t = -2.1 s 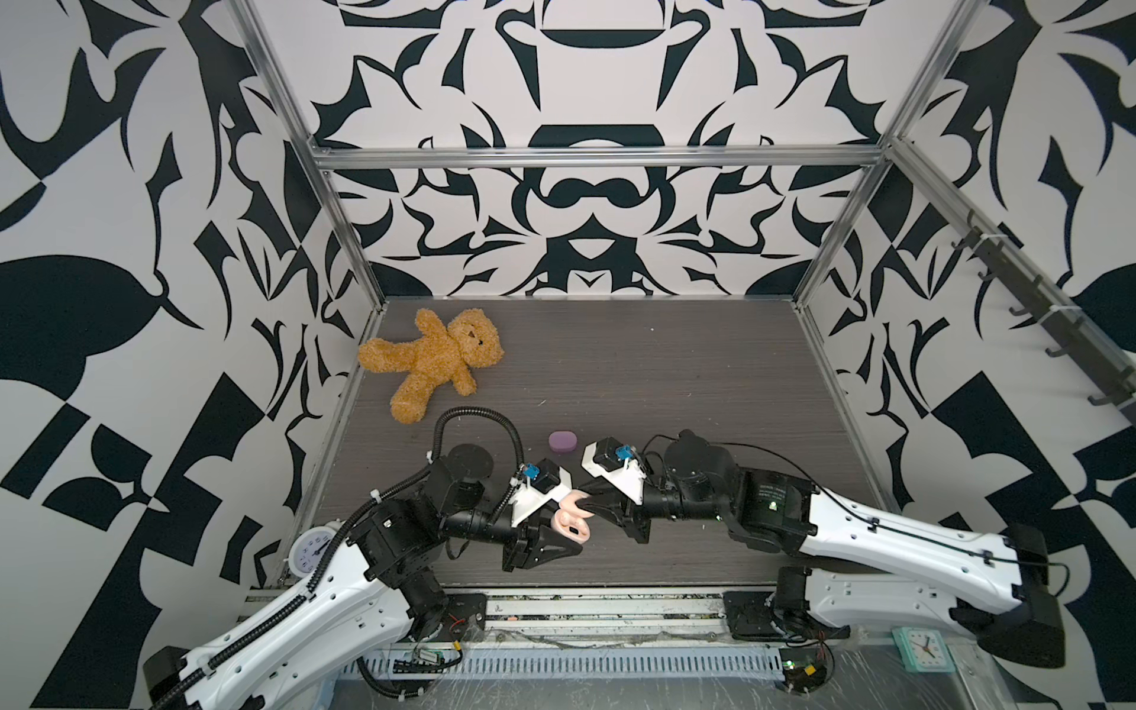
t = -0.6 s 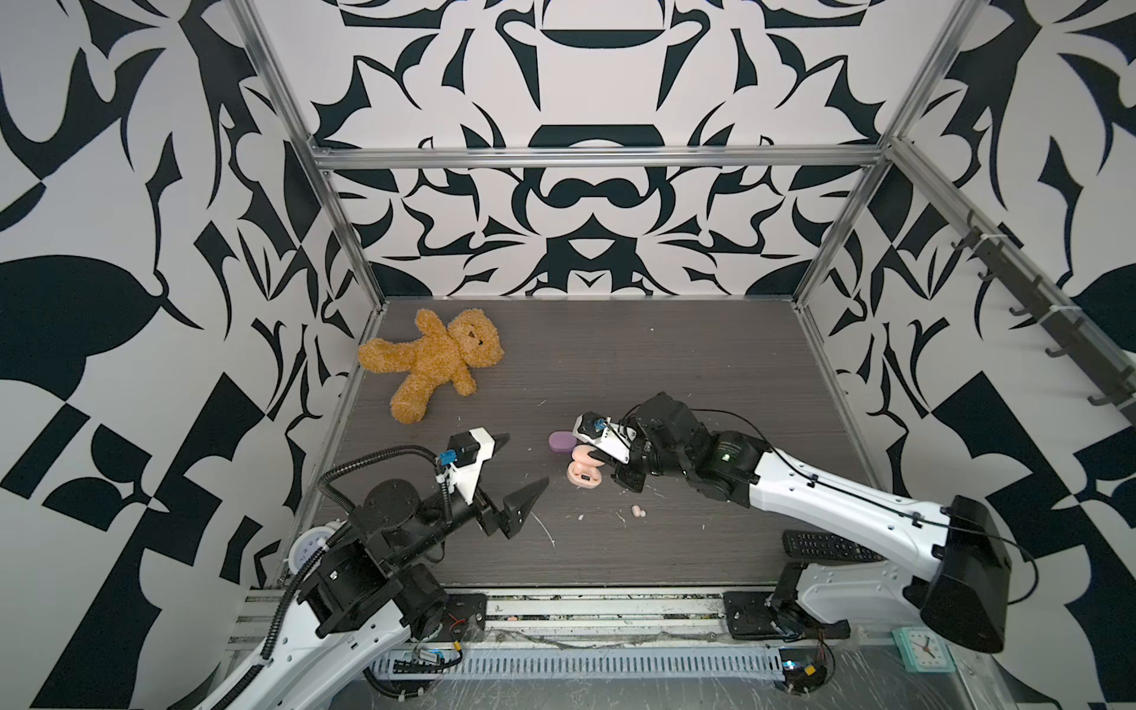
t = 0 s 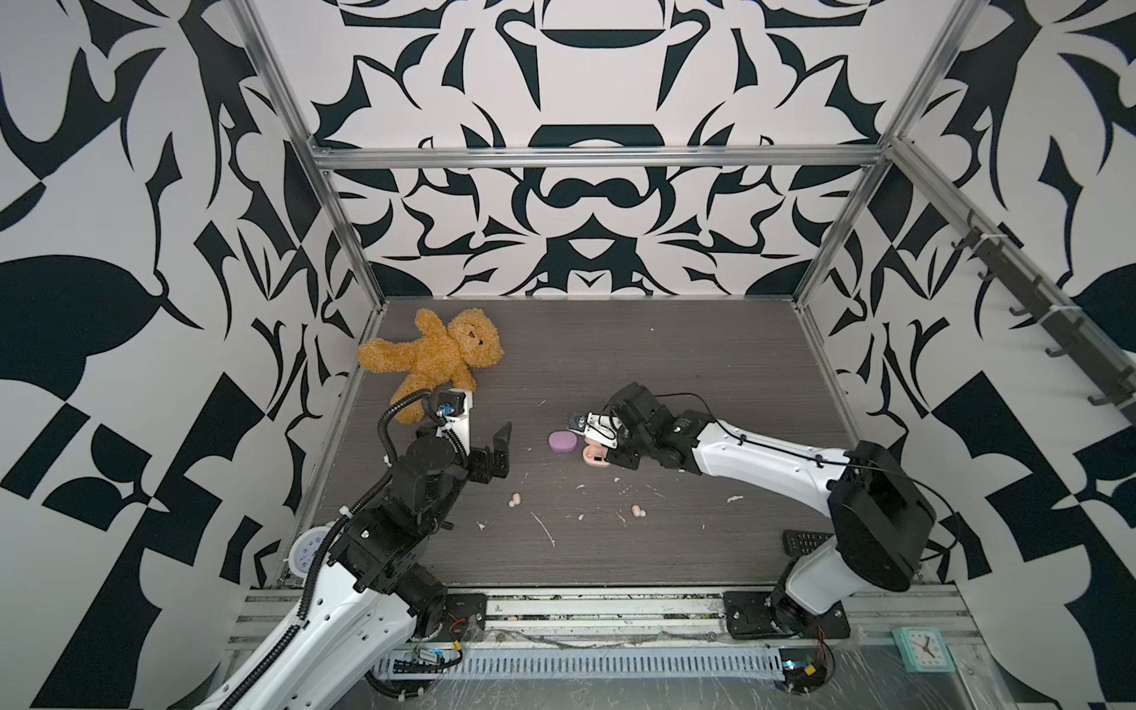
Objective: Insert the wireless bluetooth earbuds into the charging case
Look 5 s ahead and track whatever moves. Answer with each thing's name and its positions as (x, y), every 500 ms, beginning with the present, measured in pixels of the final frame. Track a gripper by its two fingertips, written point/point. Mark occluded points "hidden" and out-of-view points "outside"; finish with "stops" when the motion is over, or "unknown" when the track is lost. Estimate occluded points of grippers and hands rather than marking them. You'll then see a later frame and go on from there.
robot's left gripper: (457, 417)/(509, 425) (455, 416)/(508, 424) (455, 416)/(507, 424) (455, 416)/(507, 424) (455, 416)/(507, 424) (454, 416)/(507, 424) (454, 416)/(507, 424) (454, 416)/(507, 424) (453, 415)/(506, 424) (459, 421)/(510, 430) (475, 459)/(524, 457)
robot's right gripper: (602, 438)/(603, 434) (612, 418)/(612, 415) (606, 420)/(606, 417) (601, 422)/(601, 419) (600, 424)/(601, 420) (600, 426)/(601, 423) (601, 431)/(602, 422) (600, 433)/(602, 413) (595, 417)/(604, 381) (599, 391)/(631, 353) (609, 441)/(649, 430)

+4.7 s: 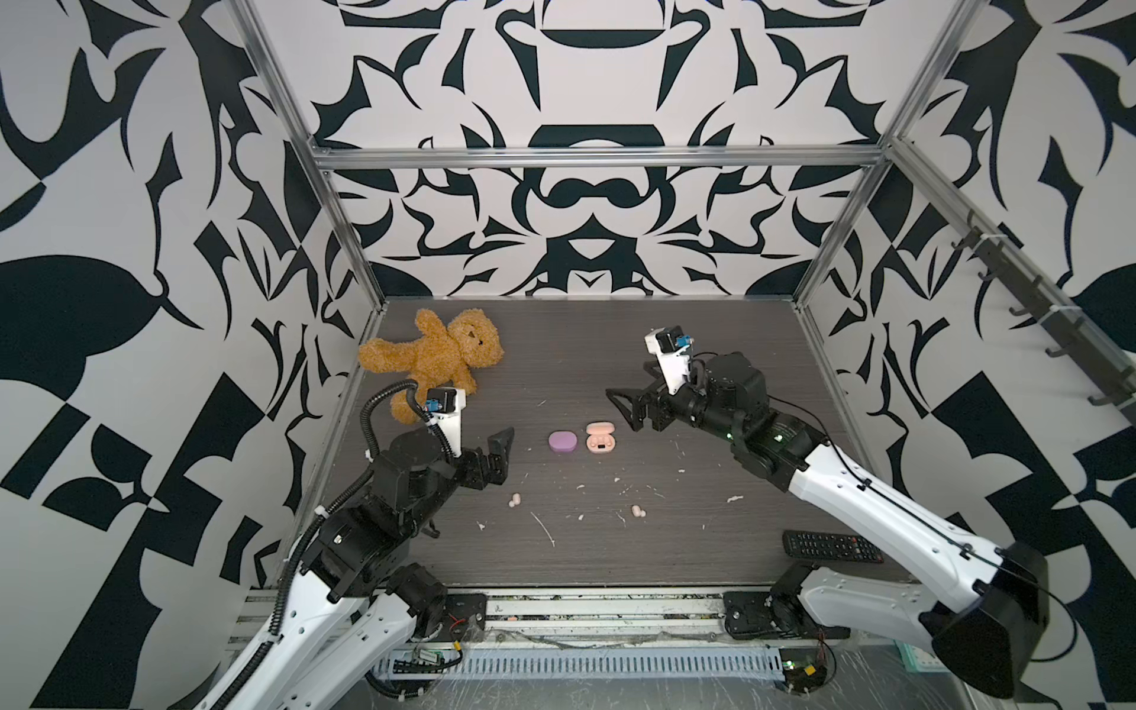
robot's left gripper: (461, 424)/(512, 431) (477, 473)/(524, 466) (492, 500)/(539, 498) (515, 510)/(561, 524) (525, 516)/(570, 538) stops
robot's right gripper: (608, 391)/(643, 366) (606, 477)/(646, 464) (628, 508)/(656, 504) (631, 515)/(651, 512) (634, 518)/(649, 515) (631, 515)/(644, 513) stops

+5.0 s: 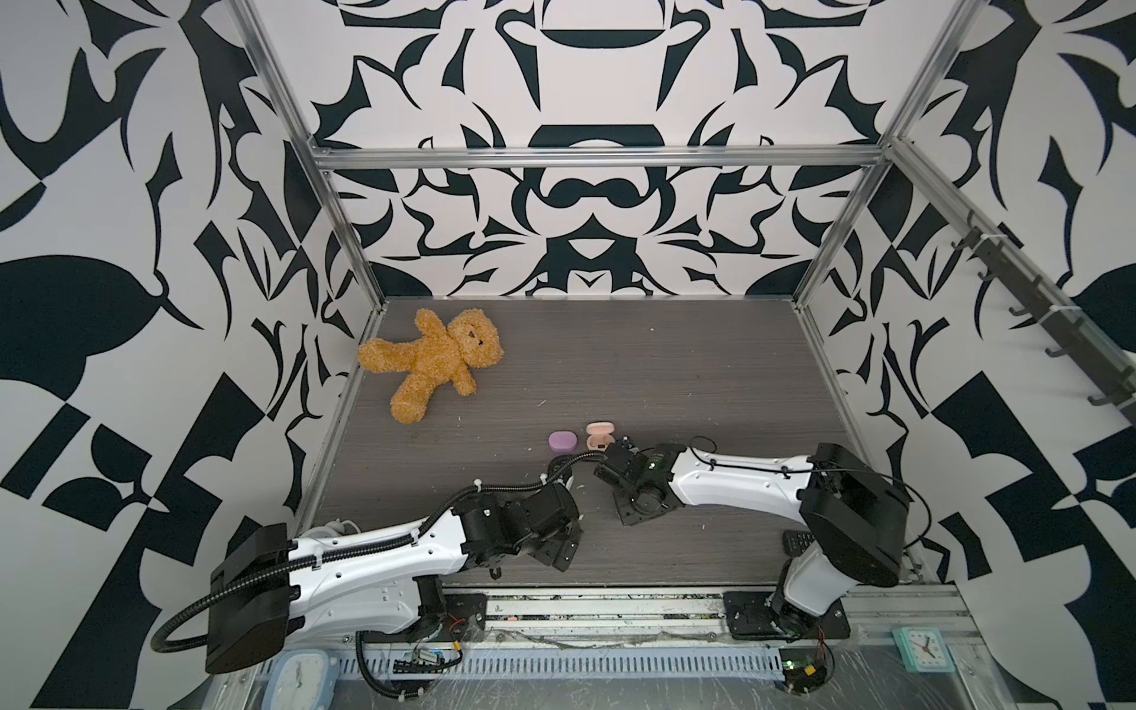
robot's left gripper: (532, 514)/(575, 540) (532, 515)/(575, 541) (532, 515)/(575, 542) (533, 516)/(575, 543) (533, 516)/(576, 543) (538, 509)/(581, 537) (534, 472)/(581, 496) (493, 431)/(541, 462) (521, 443)/(559, 486) stops
robot's right gripper: (635, 509)/(643, 506) (637, 507)/(647, 504) (639, 505)/(647, 502) (640, 502)/(646, 500) (640, 502)/(646, 500) (638, 498)/(645, 496) (634, 478)/(641, 476) (618, 449)/(624, 447) (601, 436)/(606, 433) stops

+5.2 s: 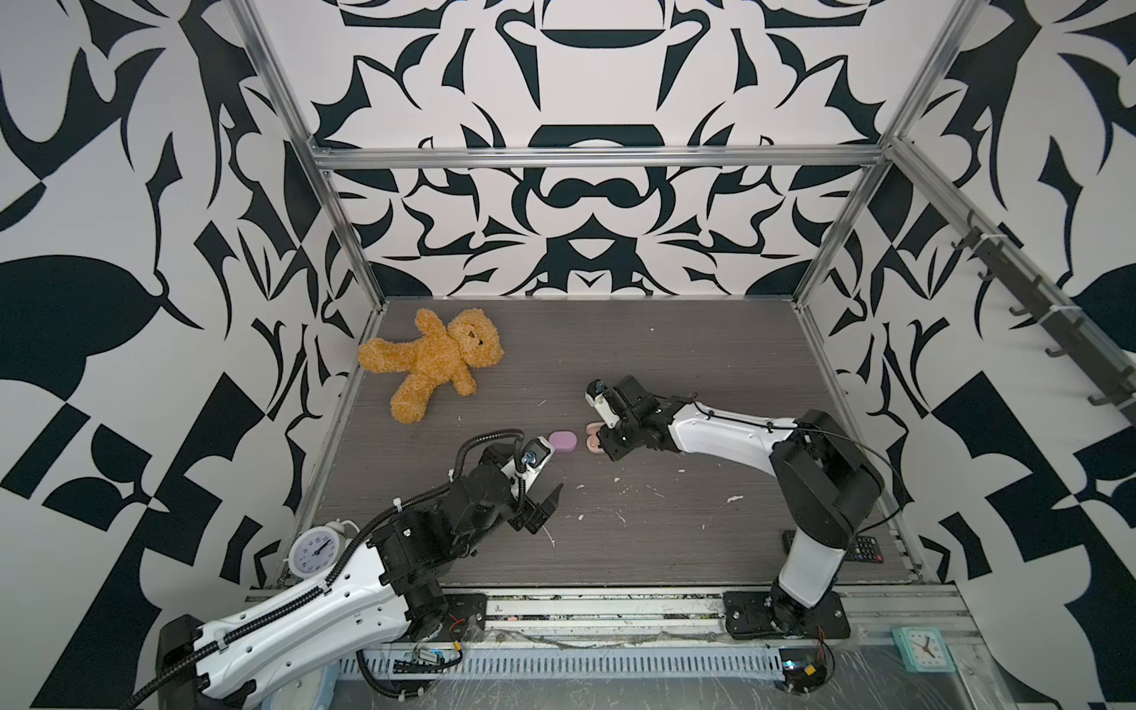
robot's right gripper: (603, 440)/(608, 437) (602, 439)/(607, 435) (601, 440)/(606, 436) (601, 439)/(606, 436) (602, 439)/(606, 436) (602, 439)/(607, 436) (601, 440)/(609, 435) (602, 441)/(611, 435) (603, 437)/(614, 431) (610, 457)/(623, 451) (599, 470)/(613, 466)

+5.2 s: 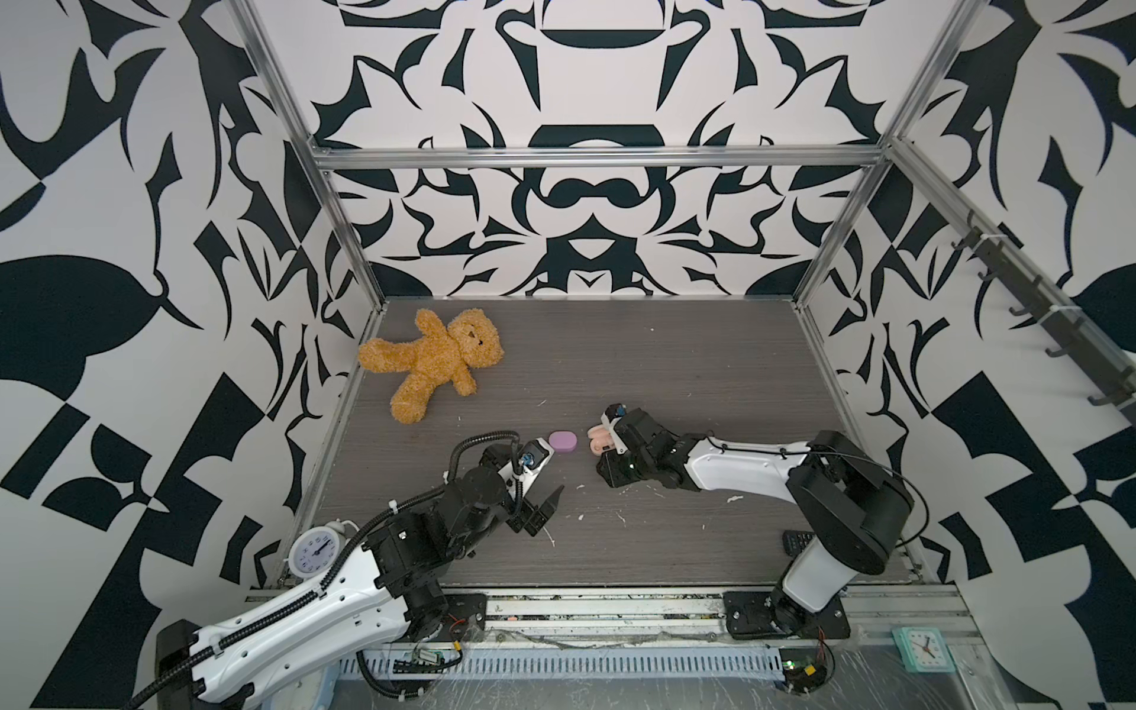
robot's left gripper: (522, 447)/(561, 487) (522, 447)/(561, 487) (522, 447)/(561, 487) (522, 447)/(561, 487) (522, 447)/(561, 487) (522, 447)/(561, 486) (522, 447)/(561, 486) (499, 435)/(544, 468) (443, 431)/(499, 447) (454, 439)/(507, 457) (451, 439)/(504, 455)
robot's right gripper: (598, 469)/(612, 465) (590, 466)/(604, 463) (583, 458)/(597, 456) (584, 453)/(598, 450) (602, 439)/(617, 437) (596, 445)/(610, 442) (594, 441)/(608, 438) (574, 453)/(590, 447) (533, 496)/(548, 489) (520, 499)/(534, 494) (514, 499)/(527, 494)

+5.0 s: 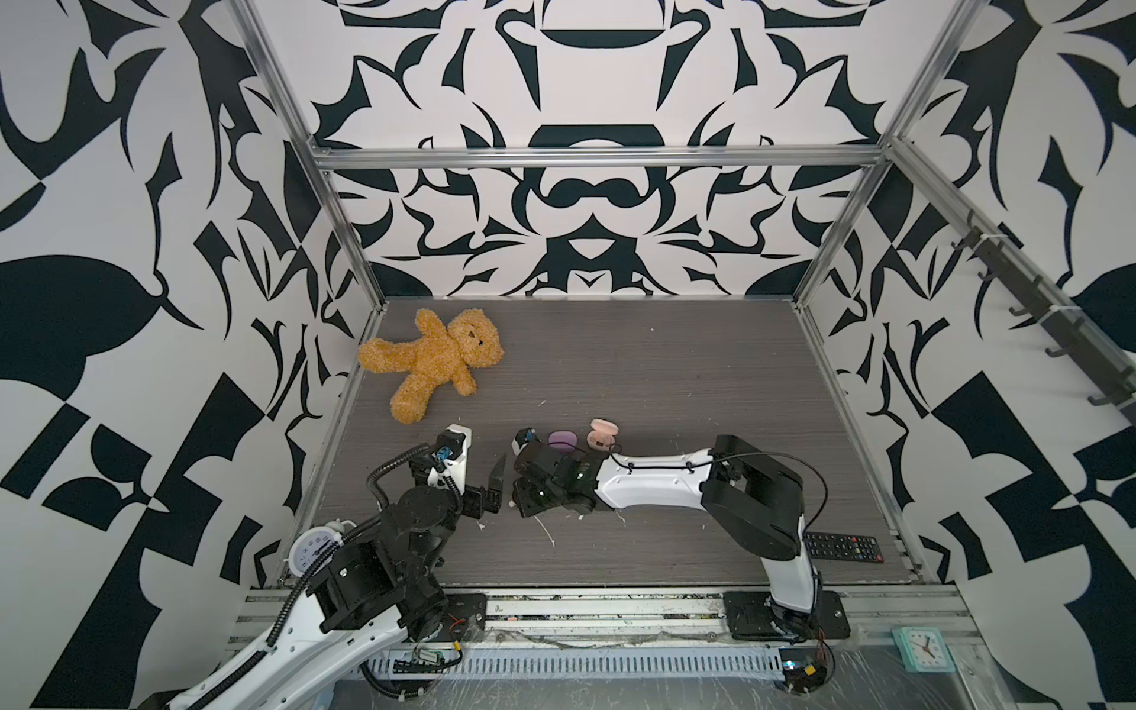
robot's left gripper: (451, 439)/(504, 455) (450, 439)/(504, 455) (450, 439)/(503, 455) (449, 439)/(503, 455) (448, 439)/(502, 454) (448, 438)/(502, 454) (460, 442)/(511, 462) (474, 446)/(523, 470) (480, 448)/(527, 474) stops
robot's right gripper: (513, 499)/(526, 494) (511, 500)/(522, 496) (508, 502)/(518, 498) (504, 500)/(514, 497) (504, 499)/(511, 496) (508, 496)/(514, 493) (530, 469)/(536, 467) (581, 442)/(588, 441) (596, 429)/(603, 430) stops

